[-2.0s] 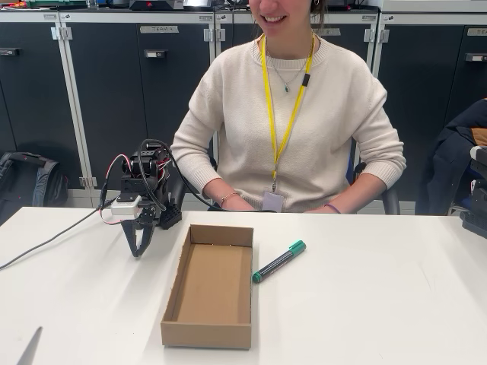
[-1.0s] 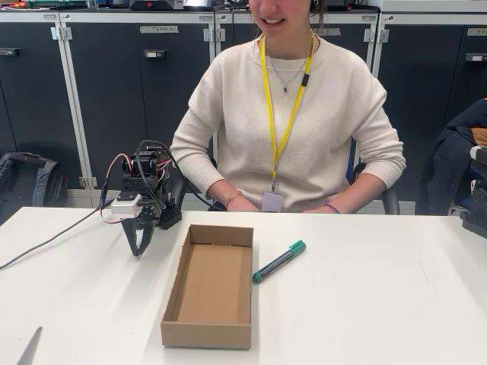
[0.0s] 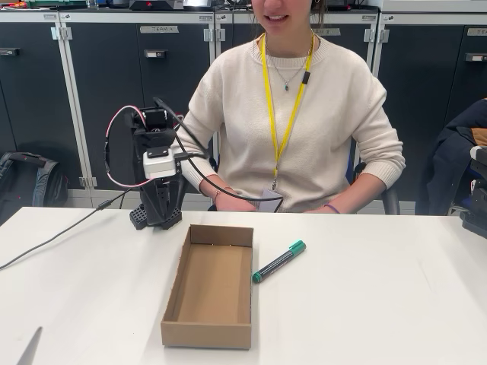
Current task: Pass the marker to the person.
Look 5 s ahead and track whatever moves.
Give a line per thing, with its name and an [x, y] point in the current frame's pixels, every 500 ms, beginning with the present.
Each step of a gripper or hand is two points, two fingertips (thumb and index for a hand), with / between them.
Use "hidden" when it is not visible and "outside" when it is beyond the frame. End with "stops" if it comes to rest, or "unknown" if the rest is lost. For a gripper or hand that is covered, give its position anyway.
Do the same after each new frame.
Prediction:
green-capped marker: [279, 262] [279, 262] [279, 262] [279, 262] [279, 262] [279, 262] [280, 262] [281, 263] [281, 263] [280, 259] [288, 241]
hand on the left: outside outside outside outside outside [316, 148]/[351, 163] [317, 162]/[363, 186] [311, 167]/[358, 192] [308, 169]/[356, 194] [308, 170]/[357, 193] [306, 173]/[356, 196]
hand on the right: outside outside [294, 119]/[291, 127] [321, 92]/[315, 102] [347, 80]/[338, 92] [307, 179]/[299, 188] outside outside outside outside outside
gripper: [168, 223]/[168, 223] [225, 223]/[225, 223] [256, 250]/[256, 250] [254, 262]/[254, 262] [278, 244]/[278, 244] [274, 251]/[275, 251] [274, 259]/[280, 261] [277, 263]/[284, 265] [274, 268]/[281, 270] [274, 269]/[279, 270] [270, 244]/[276, 242]

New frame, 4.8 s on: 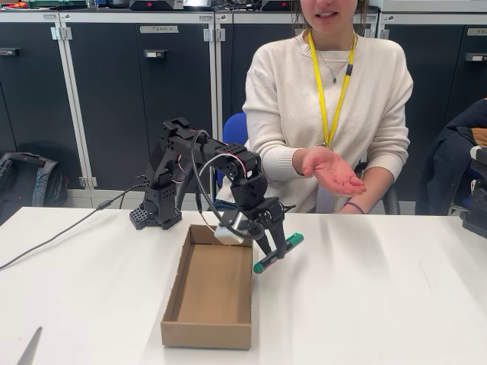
green-capped marker: [279, 253] [303, 222] [327, 191] [351, 160] [348, 161] [348, 165] [349, 171] [350, 175] [350, 179] [349, 182] [348, 183]
hand on the left: [307, 171]/[357, 194] [306, 176]/[355, 198] [305, 180]/[353, 202] [304, 185]/[351, 206] [305, 183]/[348, 203] [306, 182]/[347, 201] [307, 183]/[348, 201] [307, 182]/[348, 201] [308, 181]/[348, 201] [310, 181]/[346, 202] [312, 182]/[343, 204]
gripper: [273, 258]/[279, 258] [287, 216]/[293, 211] [342, 182]/[346, 176] [356, 162]/[359, 156] [353, 162]/[356, 157] [352, 165]/[355, 160] [353, 177]/[356, 172] [353, 186]/[361, 174] [354, 174]/[364, 158] [326, 177]/[338, 163] [307, 188]/[321, 176]

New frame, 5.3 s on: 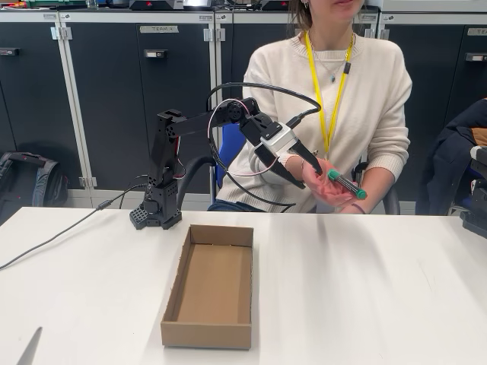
green-capped marker: [347, 184] [334, 182] [328, 179] [325, 176] [322, 173] [317, 182] [315, 180] [309, 167] [313, 171] [318, 174] [321, 186]
hand on the left: [313, 182]/[342, 205] [313, 185]/[329, 203] [320, 176]/[329, 188] [317, 173]/[326, 185] [314, 171]/[324, 182] [313, 176]/[310, 190] [305, 181]/[304, 201] [306, 172]/[303, 196] [281, 178]/[281, 202] [257, 184]/[258, 207] outside
hand on the right: outside outside outside outside [320, 171]/[307, 192] [317, 173]/[299, 198] [313, 175]/[304, 198] [310, 158]/[294, 178] [313, 161]/[302, 181] [315, 163]/[310, 184] [314, 176]/[315, 190]

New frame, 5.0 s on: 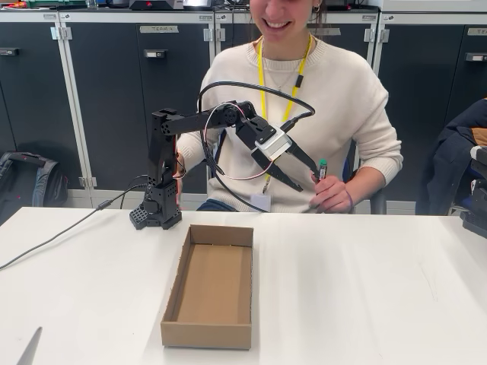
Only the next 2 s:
green-capped marker: [321, 186] [322, 190] [336, 189] [332, 189] [336, 185]
hand on the right: [314, 176]/[315, 190] [312, 179]/[315, 194] [326, 177]/[328, 194] [323, 179]/[325, 195] [332, 169]/[330, 188]

